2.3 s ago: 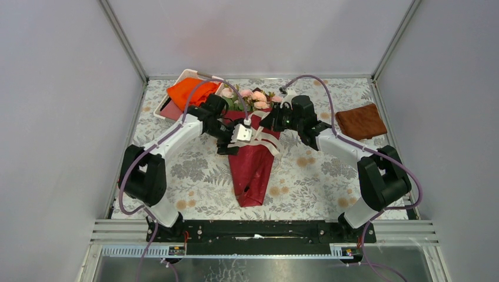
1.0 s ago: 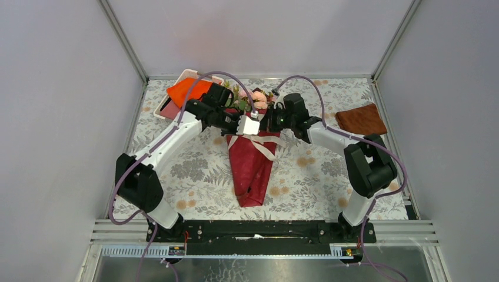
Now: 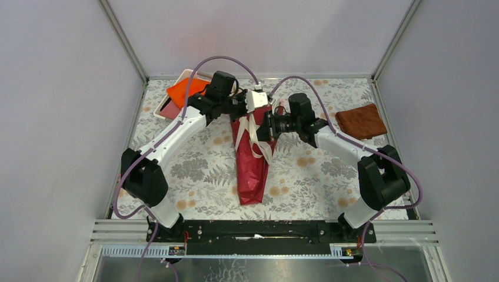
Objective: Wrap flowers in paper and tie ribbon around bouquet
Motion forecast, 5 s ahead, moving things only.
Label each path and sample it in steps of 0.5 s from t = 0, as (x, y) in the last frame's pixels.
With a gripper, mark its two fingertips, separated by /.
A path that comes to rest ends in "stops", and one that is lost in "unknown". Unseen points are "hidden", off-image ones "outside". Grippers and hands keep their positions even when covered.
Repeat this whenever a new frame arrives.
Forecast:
cream ribbon: (253, 136) (255, 140) stops
robot's left gripper: (251, 112)/(251, 112) (254, 118)/(254, 118) (254, 123)/(254, 123) (254, 122)/(254, 122) (247, 124)/(247, 124) (244, 130)/(244, 130) (243, 130)/(243, 130) (240, 141)/(240, 141) (243, 140)/(243, 140) (252, 135)/(252, 135) (254, 132)/(254, 132)
robot's right gripper: (250, 139)/(250, 139) (250, 150)/(255, 147) (270, 139)/(280, 136) (258, 153)/(264, 151) (268, 147)/(268, 147) (273, 136)/(273, 136) (274, 140)/(274, 140) (275, 135)/(275, 135) (275, 134)/(277, 134) (274, 144)/(276, 143) (262, 146)/(263, 146)

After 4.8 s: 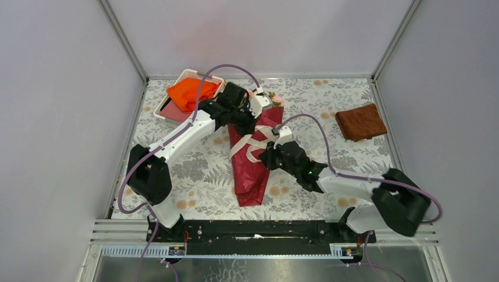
cream ribbon: (255, 143) (255, 143) (256, 143) (257, 142) (259, 141) (262, 140) (263, 139) (264, 139) (264, 133) (266, 131) (267, 143)
robot's left gripper: (254, 132)/(254, 132) (255, 131)/(255, 131) (257, 131)/(257, 131) (257, 132)/(257, 132) (259, 133)/(259, 133) (259, 135)/(259, 135) (260, 135)/(260, 135) (260, 135)/(260, 135) (252, 118)/(252, 118) (244, 90)/(244, 90) (251, 121)/(251, 121)
robot's right gripper: (260, 155)/(261, 154) (268, 140)/(269, 140) (272, 131)/(278, 134) (272, 128)/(280, 131) (276, 129)/(282, 132) (286, 132)/(286, 132) (290, 129)/(290, 129) (288, 124)/(288, 124) (274, 130)/(274, 130) (267, 135)/(267, 135) (264, 138)/(264, 138)

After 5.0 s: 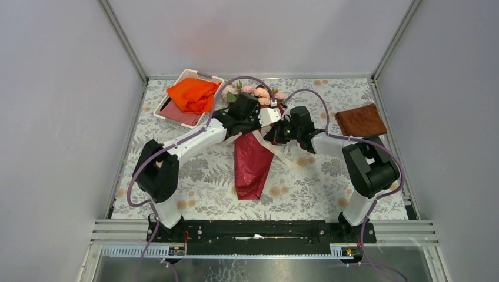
cream ribbon: (267, 143) (268, 147) (264, 142) (264, 141) (263, 140) (255, 149) (255, 149) (257, 148) (271, 139) (279, 116) (271, 123)
robot's left gripper: (251, 124)/(251, 124) (251, 134)/(256, 151) (241, 121)/(251, 132) (245, 128)/(245, 128) (208, 114)/(208, 114) (151, 145)/(151, 145) (150, 144)/(150, 144) (192, 131)/(192, 131) (248, 150)/(246, 170) (261, 167)/(255, 182) (264, 170)/(259, 182)
robot's right gripper: (264, 138)/(264, 138) (267, 139)/(267, 139) (267, 140)/(267, 140) (268, 142)/(268, 142) (312, 126)/(312, 126) (373, 142)/(373, 142) (372, 142)/(372, 142) (324, 109)/(324, 109) (295, 91)/(295, 91) (293, 73)/(293, 73) (294, 57)/(294, 57)

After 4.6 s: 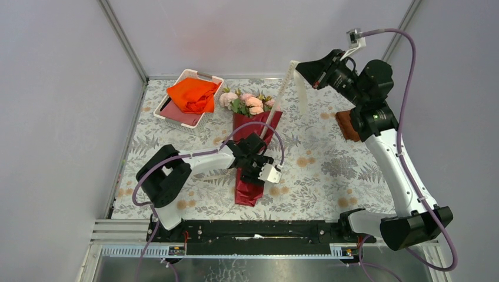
cream ribbon: (278, 108) (268, 128) (259, 148) (261, 146) (256, 153) (248, 156) (248, 156) (250, 155) (252, 155) (254, 152) (254, 147)
robot's left gripper: (261, 169)/(255, 182) (265, 170)/(259, 184) (269, 125)/(268, 147) (270, 137)/(271, 143) (262, 135)/(262, 135) (262, 137)/(262, 137) (263, 140)/(263, 140) (236, 151)/(239, 166) (224, 173)/(225, 175) (236, 110)/(236, 110) (247, 100)/(247, 100)
robot's right gripper: (295, 65)/(295, 65) (294, 57)/(294, 57) (292, 64)/(292, 64) (297, 66)/(297, 66) (314, 119)/(320, 120) (276, 152)/(289, 144) (263, 143)/(263, 142) (267, 140)/(267, 140) (270, 142)/(270, 142) (275, 152)/(292, 148) (240, 157)/(251, 139)

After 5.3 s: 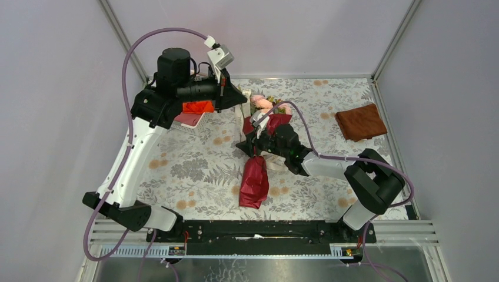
cream ribbon: (253, 145) (252, 144) (259, 156) (260, 156) (261, 156) (262, 155) (264, 153) (269, 151) (274, 148) (272, 147) (260, 148)
robot's left gripper: (247, 98)/(247, 98) (198, 109)/(213, 120) (212, 149)/(218, 170) (242, 138)/(250, 155) (251, 139)/(258, 153) (256, 147)/(256, 147) (256, 152)/(256, 152) (257, 152)/(257, 152) (256, 152)/(256, 152) (258, 157)/(258, 157) (259, 159)/(259, 159)
robot's right gripper: (236, 144)/(241, 137) (246, 140)/(246, 140) (247, 146)/(247, 146) (247, 142)/(247, 142) (247, 142)/(247, 142) (247, 143)/(251, 142) (310, 145)/(327, 150) (311, 165)/(326, 165) (338, 137)/(338, 137) (232, 67)/(232, 67) (218, 102)/(240, 91)

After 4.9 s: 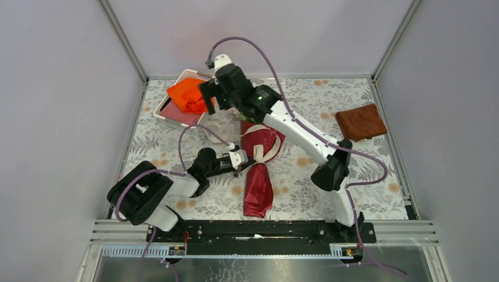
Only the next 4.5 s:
cream ribbon: (260, 148) (259, 148) (258, 148) (258, 149) (257, 150) (257, 151) (257, 151) (256, 152) (253, 154) (250, 155)
robot's left gripper: (259, 159)/(259, 159) (258, 160)/(258, 160) (259, 160)/(259, 160) (259, 160)/(259, 160) (253, 143)/(258, 162) (236, 134)/(238, 150) (232, 149)/(232, 149) (258, 124)/(258, 124) (243, 111)/(243, 111) (226, 158)/(226, 158)
robot's right gripper: (208, 103)/(229, 92) (265, 166)/(275, 144) (254, 159)/(252, 140) (257, 164)/(254, 150) (256, 149)/(256, 149) (255, 146)/(255, 146) (255, 143)/(255, 143) stops

